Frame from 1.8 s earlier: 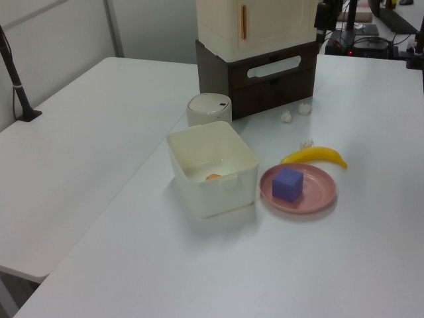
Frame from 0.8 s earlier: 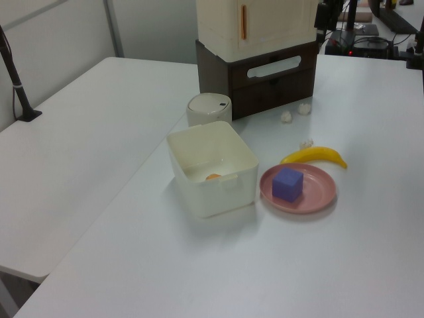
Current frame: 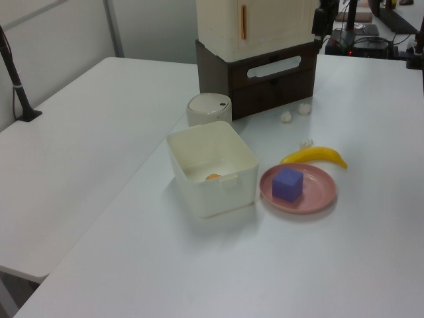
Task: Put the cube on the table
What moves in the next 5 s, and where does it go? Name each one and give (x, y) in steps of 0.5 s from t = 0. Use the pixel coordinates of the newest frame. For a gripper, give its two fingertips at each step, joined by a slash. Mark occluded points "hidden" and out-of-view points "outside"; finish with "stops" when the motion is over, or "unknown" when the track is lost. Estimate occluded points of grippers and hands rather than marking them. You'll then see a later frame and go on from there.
gripper: (328, 36)/(318, 48) (326, 52)/(321, 65) (330, 77)/(316, 88) (324, 109)/(311, 121) (317, 128)/(304, 141) (308, 152)/(291, 167) (302, 167)/(285, 184) (301, 171)/(284, 189) (301, 178)/(286, 195) (294, 182)/(287, 189) (291, 177)/(284, 183)

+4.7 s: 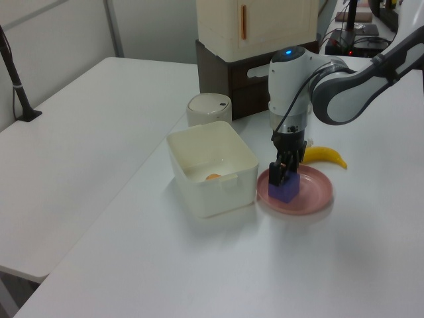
purple cube: (284, 186) (283, 184) (281, 185) (280, 184) (280, 184) (280, 184) (280, 184) (280, 184) (278, 183) (276, 178) (268, 157)
gripper: (293, 180)/(286, 187) (292, 173)/(284, 180) (290, 172)/(285, 177) (286, 167)/(286, 168) (289, 157)/(281, 162) (295, 154)/(273, 169) (297, 170)/(275, 187) (294, 175)/(273, 194) (288, 179)/(275, 191) (286, 177)/(273, 188) (278, 154)/(264, 163)

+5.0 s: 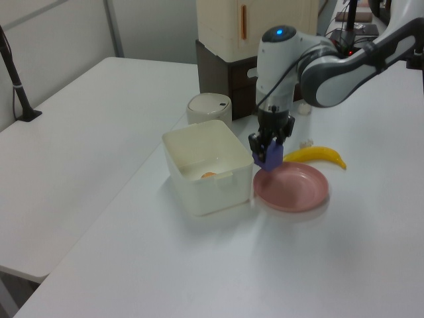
purple cube: (268, 155) (275, 134) (282, 132) (275, 133) stops
gripper: (278, 152)/(263, 161) (285, 132)/(269, 139) (296, 122)/(277, 128) (301, 119)/(276, 128) (309, 111)/(283, 122) (321, 76)/(299, 90) (333, 40)/(315, 52) (346, 20)/(337, 33) (349, 20)/(338, 30) (345, 25)/(333, 32) (341, 25)/(324, 31)

